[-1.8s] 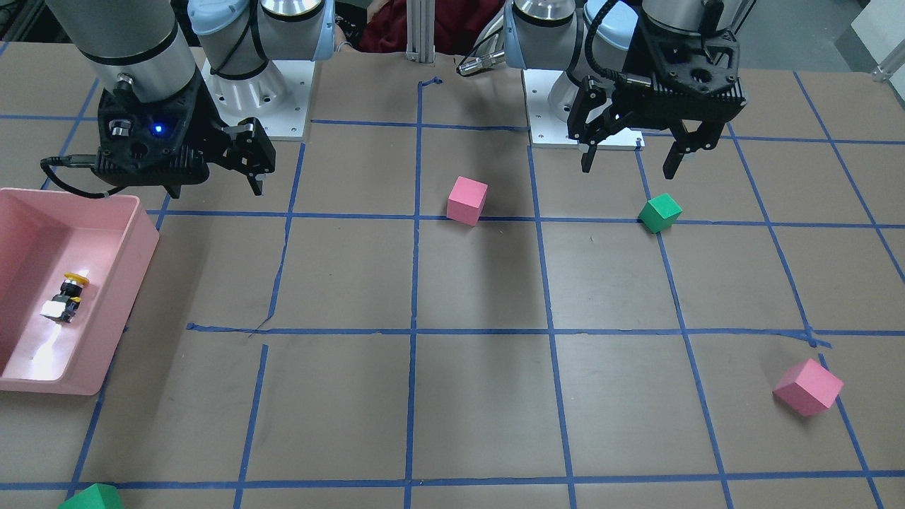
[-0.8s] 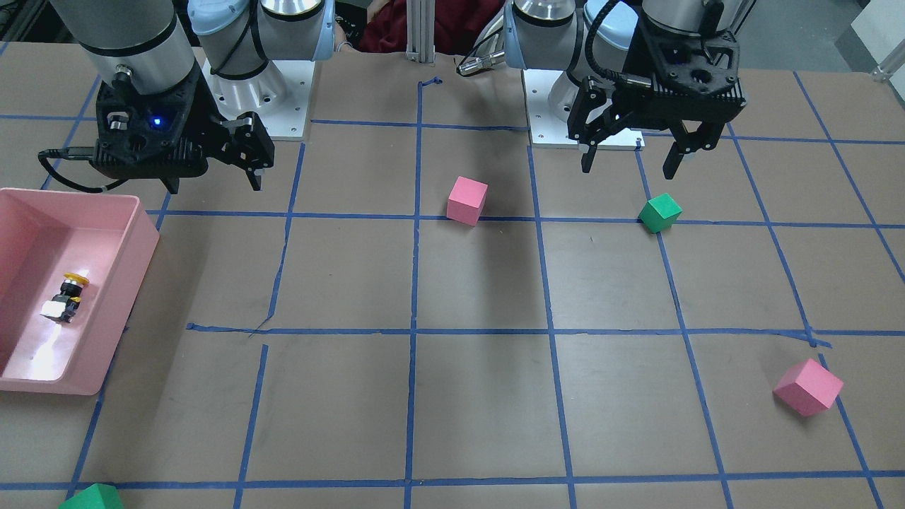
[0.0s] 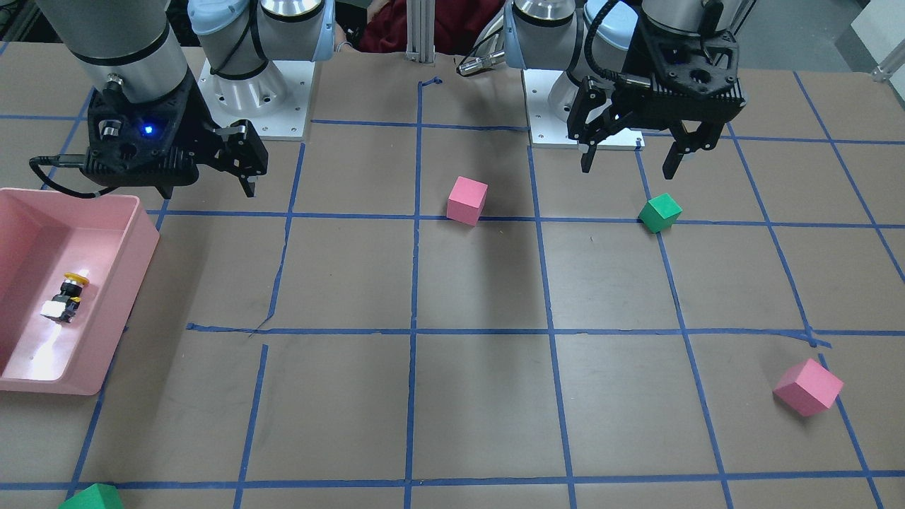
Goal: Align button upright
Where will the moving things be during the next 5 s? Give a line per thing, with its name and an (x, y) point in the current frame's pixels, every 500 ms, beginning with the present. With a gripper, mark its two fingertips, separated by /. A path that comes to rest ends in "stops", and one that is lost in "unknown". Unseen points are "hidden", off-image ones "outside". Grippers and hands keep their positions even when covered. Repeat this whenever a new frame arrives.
robot's right gripper: (249, 192)/(174, 193) (211, 204)/(137, 201) (174, 210)/(101, 203) (120, 223)/(50, 213) (59, 241)/outside (7, 269)/outside outside (19, 288)/outside (47, 291)/outside (68, 287)/(16, 279) (81, 290)/(32, 283)

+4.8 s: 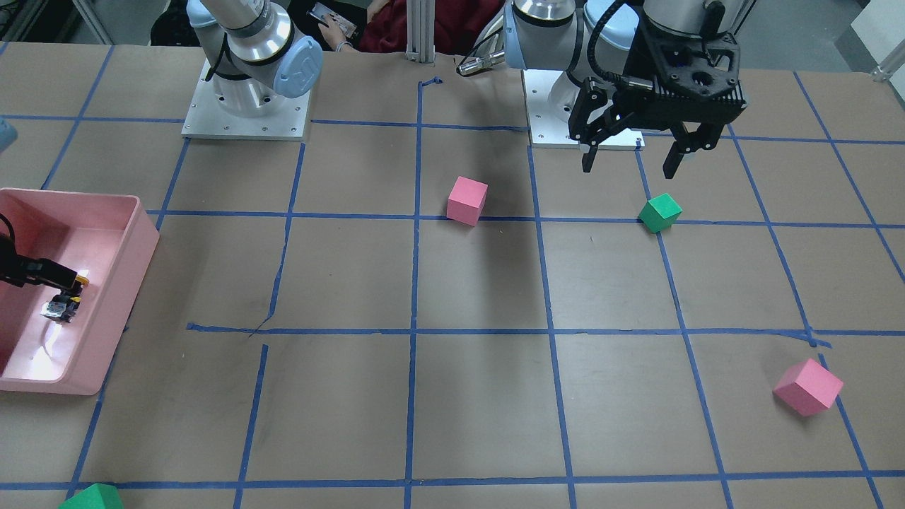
yellow-capped push button: (65, 298) (65, 298) (64, 298) (44, 297) (41, 302) (62, 313) (132, 332) (255, 359) (379, 386) hidden hidden
robot's left gripper: (662, 176)/(588, 172) (661, 173)/(588, 168) (661, 169)/(587, 164) (661, 168)/(588, 163) (661, 168)/(588, 163) (661, 168)/(588, 164) (662, 168)/(588, 164) (666, 173)/(593, 169) (658, 189)/(588, 184) (645, 200)/(577, 195) (636, 204)/(571, 202)
robot's right gripper: (76, 289)/(27, 282) (92, 291)/(45, 285) (101, 295)/(57, 289) (81, 294)/(65, 291) (42, 284)/(24, 280) (36, 288)/(14, 285) (191, 326)/(169, 325) (323, 362)/(301, 363) (385, 384)/(364, 385) (435, 390)/(415, 391) (442, 383)/(423, 384)

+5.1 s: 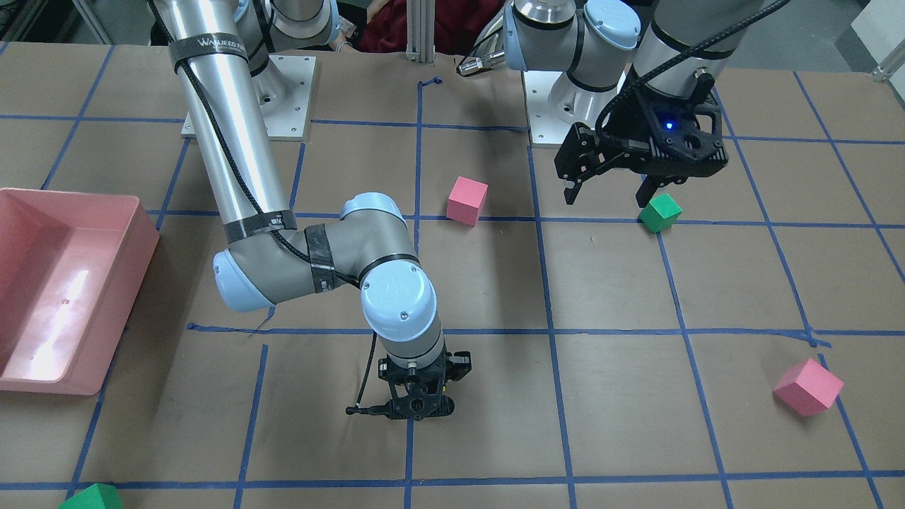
yellow-capped push button: hidden (434, 390) (434, 390) (434, 390) (434, 390) (434, 390) (434, 390) (434, 384) (433, 375) (433, 366) (428, 351)
robot's left gripper: (635, 204)/(570, 202) (624, 217)/(558, 215) (574, 265)/(512, 258) (528, 307)/(474, 299) (500, 354)/(446, 349) (474, 381)/(421, 380) (467, 384)/(415, 382) (460, 388)/(422, 386) (447, 391)/(426, 389) (446, 353)/(424, 353) (432, 311)/(411, 315)
robot's right gripper: (441, 381)/(422, 382) (456, 366)/(402, 370) (390, 343)/(329, 344) (254, 260)/(182, 260) (233, 211)/(159, 210) (249, 203)/(175, 204) (251, 203)/(177, 204) stops

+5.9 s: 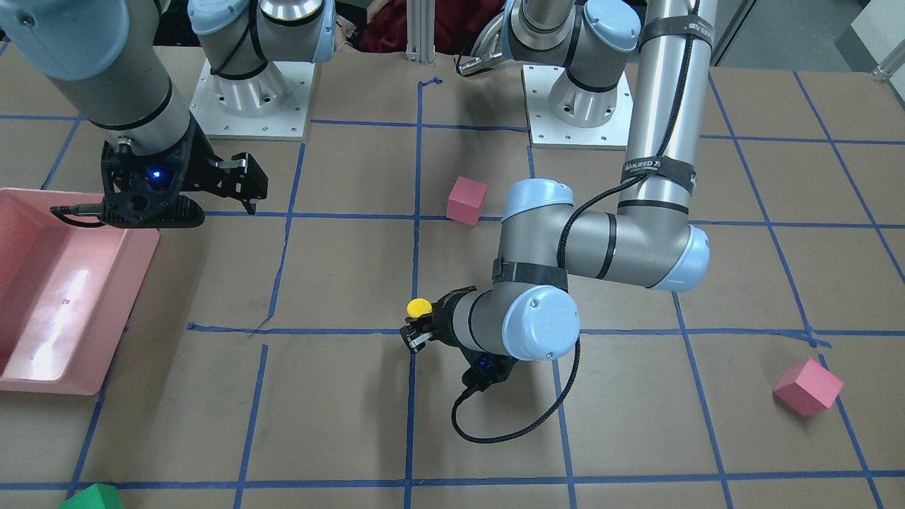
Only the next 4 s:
robot's left gripper: (425, 313)/(409, 324) (423, 311)/(408, 323) (428, 309)/(405, 327) (469, 306)/(422, 329) (527, 270)/(466, 273) (562, 209)/(492, 200) (600, 189)/(527, 174) (621, 165)/(548, 157) (622, 156)/(549, 152)

